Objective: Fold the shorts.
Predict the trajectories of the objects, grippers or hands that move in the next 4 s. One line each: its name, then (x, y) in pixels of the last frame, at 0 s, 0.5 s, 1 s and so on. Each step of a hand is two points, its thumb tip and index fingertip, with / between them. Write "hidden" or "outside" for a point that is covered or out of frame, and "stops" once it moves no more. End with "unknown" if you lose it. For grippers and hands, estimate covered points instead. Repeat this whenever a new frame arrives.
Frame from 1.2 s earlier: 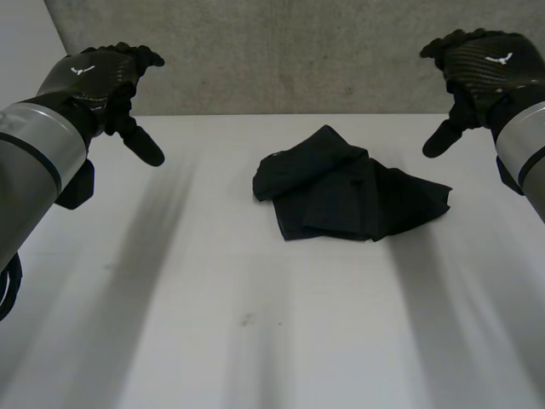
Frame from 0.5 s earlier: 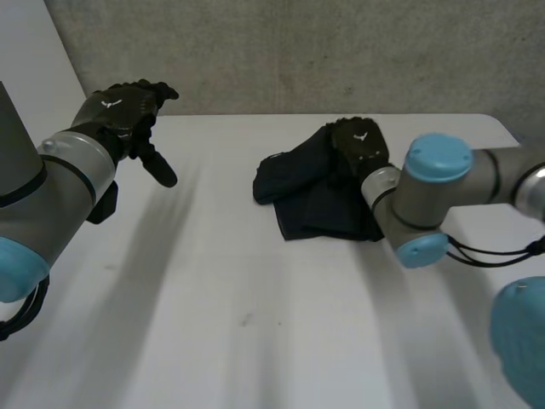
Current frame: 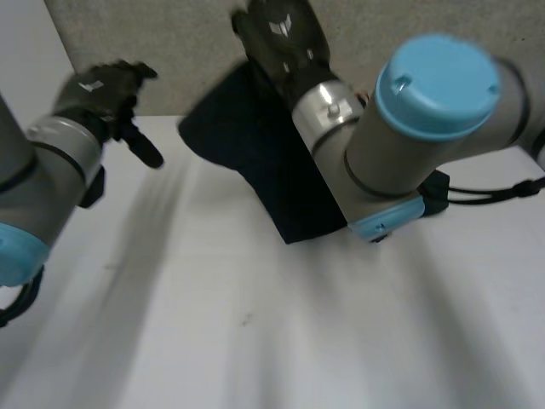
dark shorts: (300, 160) (318, 214) (336, 268) (340, 279) (340, 279) (340, 279) (353, 274) (370, 269) (334, 236)
left robot hand: (159, 164)/(155, 75) (147, 156)/(140, 65) (134, 148)/(124, 54) (135, 150)/(125, 57) (139, 155)/(130, 64) (142, 160)/(135, 71) (199, 201)/(197, 121) (271, 253)/(275, 183) (225, 159)/(232, 143)
right robot hand: (263, 93)/(250, 61) (316, 160)/(302, 116) (368, 228)/(353, 171) (343, 268)/(324, 213) (299, 301)/(274, 253) (255, 335)/(224, 293) (286, 264)/(266, 236) (322, 184)/(307, 162) (406, 160)/(392, 140)

